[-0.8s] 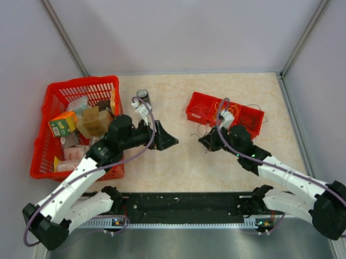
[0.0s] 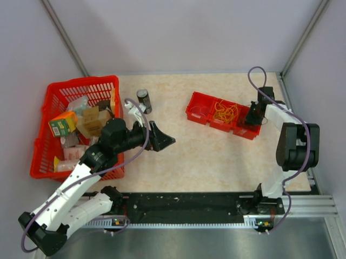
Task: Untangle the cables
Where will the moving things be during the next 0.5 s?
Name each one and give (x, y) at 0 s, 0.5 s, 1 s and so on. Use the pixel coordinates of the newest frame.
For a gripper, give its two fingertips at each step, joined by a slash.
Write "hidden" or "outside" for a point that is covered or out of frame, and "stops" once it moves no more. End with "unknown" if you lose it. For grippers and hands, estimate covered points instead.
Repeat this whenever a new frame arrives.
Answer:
robot's right gripper: (245, 123)/(246, 124) (248, 102)/(263, 106)

